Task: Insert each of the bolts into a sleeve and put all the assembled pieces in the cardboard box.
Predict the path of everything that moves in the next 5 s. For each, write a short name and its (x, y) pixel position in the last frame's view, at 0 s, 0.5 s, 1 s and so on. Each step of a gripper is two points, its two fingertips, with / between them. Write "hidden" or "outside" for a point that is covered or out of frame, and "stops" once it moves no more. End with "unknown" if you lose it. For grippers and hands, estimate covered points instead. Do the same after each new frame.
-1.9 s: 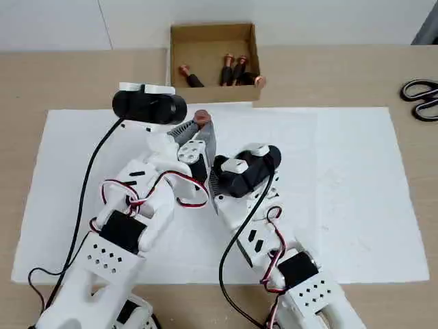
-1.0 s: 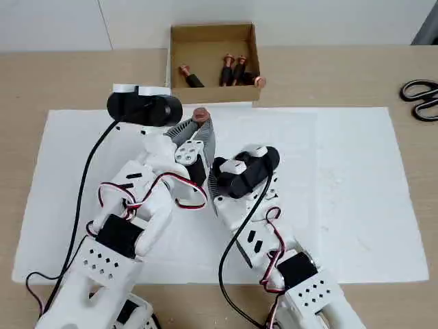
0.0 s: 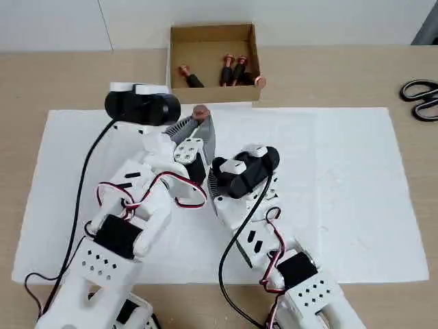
copper bolt: (201, 119) (201, 115) (208, 121) (210, 125) (212, 131) (214, 141) (217, 154) (218, 164) (218, 169) (221, 168) (234, 166)
left gripper: (195, 117)/(207, 117) (194, 113)/(207, 112) (202, 119)/(215, 118) (204, 122)/(217, 122) (206, 127)/(219, 128) (208, 138)/(221, 138) (210, 150)/(223, 152) (208, 157)/(221, 166) (199, 162)/(219, 173) (171, 168)/(198, 174) (99, 170)/(128, 172)
right gripper: (211, 171)/(224, 166) (211, 171)/(224, 166) (213, 171)/(224, 166) (213, 171)/(224, 167) (213, 172)/(224, 167) (213, 173)/(224, 168) (213, 173)/(224, 168) (213, 174)/(224, 169) (213, 174)/(224, 169) (216, 173)/(228, 168) (228, 154)/(240, 150)

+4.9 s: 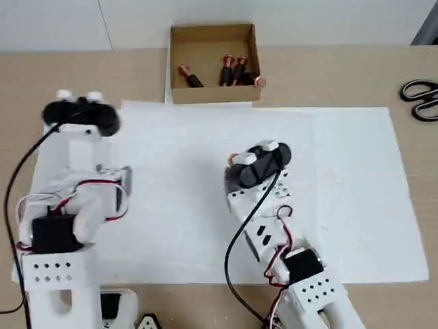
copper bolt: (234, 166) hidden hidden hidden (207, 66) (200, 64) (214, 66) (219, 66) stops
black sleeve: hidden hidden hidden hidden (207, 70) (199, 67) (212, 70) (217, 70) stops
left gripper: (100, 167)/(129, 169) (97, 182)/(125, 184) (96, 188)/(124, 191) (96, 188)/(124, 191) (96, 188)/(124, 190) (83, 171)/(114, 171) (73, 187)/(111, 185) (72, 192)/(111, 188) (87, 190)/(121, 187) (101, 198)/(131, 197) (105, 204)/(133, 204)
right gripper: (228, 169)/(240, 165) (227, 91)/(239, 87) (215, 56)/(227, 52) (209, 66)/(222, 63) (214, 57)/(237, 51) (240, 30)/(266, 25) (234, 59)/(267, 48) (254, 128)/(291, 117) (278, 180)/(311, 174) (284, 195)/(317, 192) (285, 199)/(319, 197)

